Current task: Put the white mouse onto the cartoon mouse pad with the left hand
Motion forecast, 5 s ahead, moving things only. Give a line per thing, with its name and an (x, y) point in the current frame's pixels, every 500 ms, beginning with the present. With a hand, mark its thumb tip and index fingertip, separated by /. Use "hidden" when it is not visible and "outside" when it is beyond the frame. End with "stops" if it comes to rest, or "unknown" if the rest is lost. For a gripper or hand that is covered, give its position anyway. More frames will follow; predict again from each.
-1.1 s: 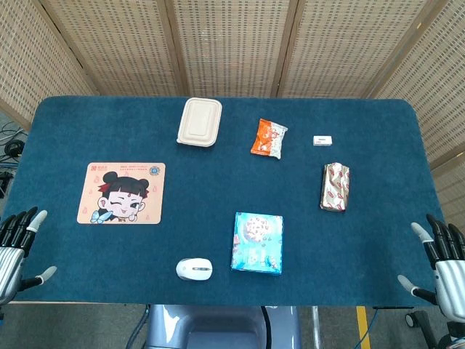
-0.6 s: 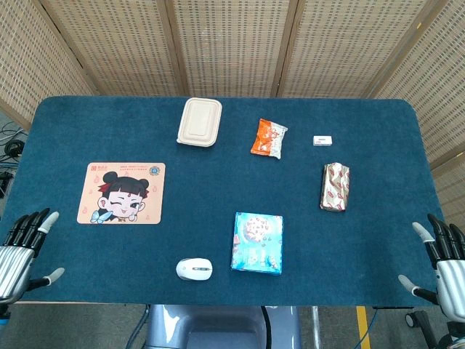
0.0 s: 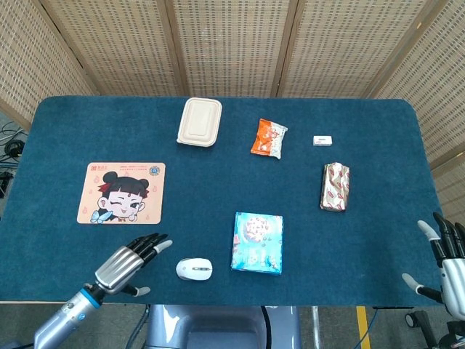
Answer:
white computer mouse: (194, 269) (194, 269) (194, 268) (175, 247) (132, 204) (107, 196) (104, 190) (116, 190) (121, 190) stops
left robot hand: (148, 289)/(171, 242) (176, 286)/(199, 249) (190, 283)/(208, 253) (175, 261)/(184, 233) (136, 217)/(135, 190) (115, 203)/(104, 182) (113, 194)/(98, 180) (125, 194)/(109, 181) (131, 189)/(109, 170) (127, 182)/(96, 148) (95, 185)/(71, 135)

